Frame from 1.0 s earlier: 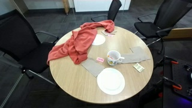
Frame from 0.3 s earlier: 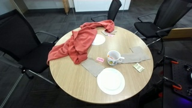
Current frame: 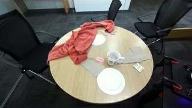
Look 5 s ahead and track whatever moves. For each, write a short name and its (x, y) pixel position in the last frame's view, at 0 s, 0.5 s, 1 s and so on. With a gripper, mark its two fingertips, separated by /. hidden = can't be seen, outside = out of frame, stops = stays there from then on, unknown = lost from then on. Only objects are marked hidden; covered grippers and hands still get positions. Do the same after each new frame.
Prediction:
gripper: outside outside/(151, 4) (133, 16)/(145, 24) (132, 18)/(143, 26) (130, 24)/(140, 32) (124, 35)/(133, 44) (120, 44)/(127, 52) (116, 48)/(121, 55) (113, 51)/(116, 55) (113, 53)/(115, 56) (112, 54)/(115, 58)

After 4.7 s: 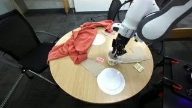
orange marker pen: (112, 58) (112, 58) (112, 58) (112, 58) (112, 52) (113, 41) (118, 34) (128, 38) (133, 42) (131, 45) (131, 46)
gripper: (113, 53)/(115, 57) (112, 55)/(114, 58) (110, 57)/(112, 59) (110, 57)/(111, 58) (110, 51)/(111, 53) (111, 41)/(111, 42) (118, 33)/(118, 34) (127, 37)/(127, 38) (134, 42)/(134, 43) (133, 42)/(132, 44) (134, 37)/(131, 42)

